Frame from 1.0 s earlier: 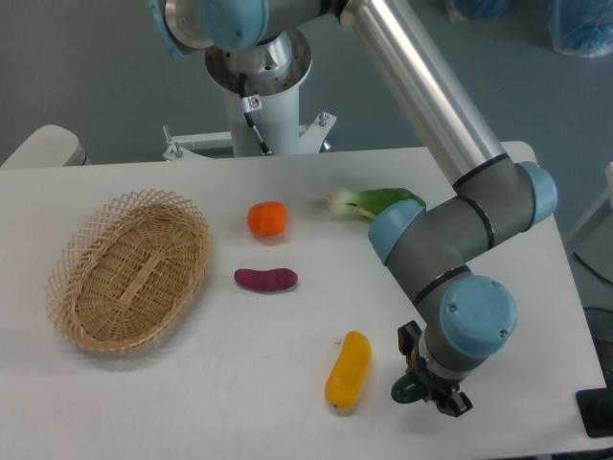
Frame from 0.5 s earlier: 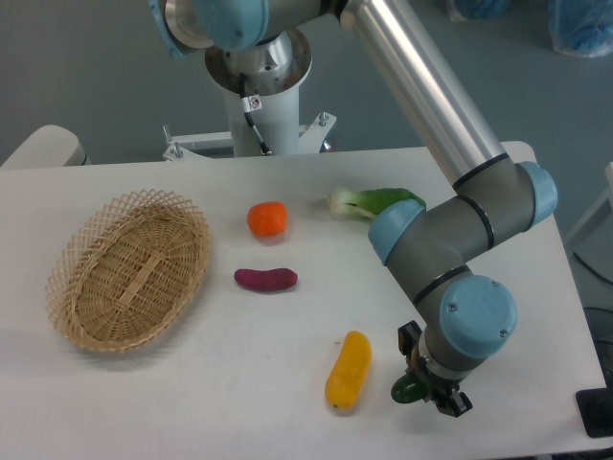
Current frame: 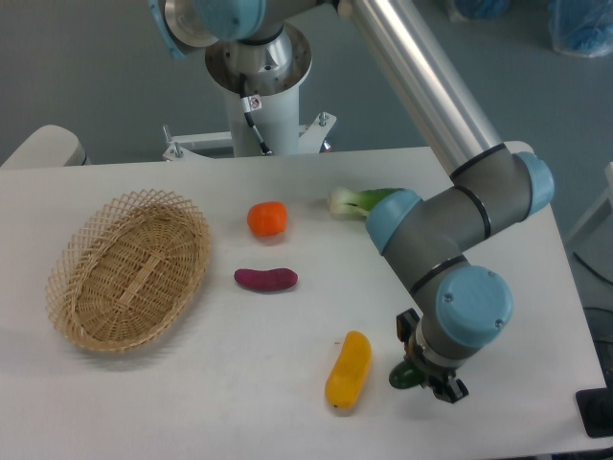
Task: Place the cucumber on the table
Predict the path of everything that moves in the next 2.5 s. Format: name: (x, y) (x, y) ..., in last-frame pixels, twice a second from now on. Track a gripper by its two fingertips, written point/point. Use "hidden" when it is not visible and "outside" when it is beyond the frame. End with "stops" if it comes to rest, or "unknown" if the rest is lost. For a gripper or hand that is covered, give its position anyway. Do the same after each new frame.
dark green cucumber: (437, 366) (420, 319) (398, 276) (384, 277) stops
gripper: (421, 371)/(419, 368) (403, 326)/(402, 324) (381, 284)/(379, 278) (374, 293)/(363, 262) (398, 315)/(379, 268) (426, 363)/(402, 312)

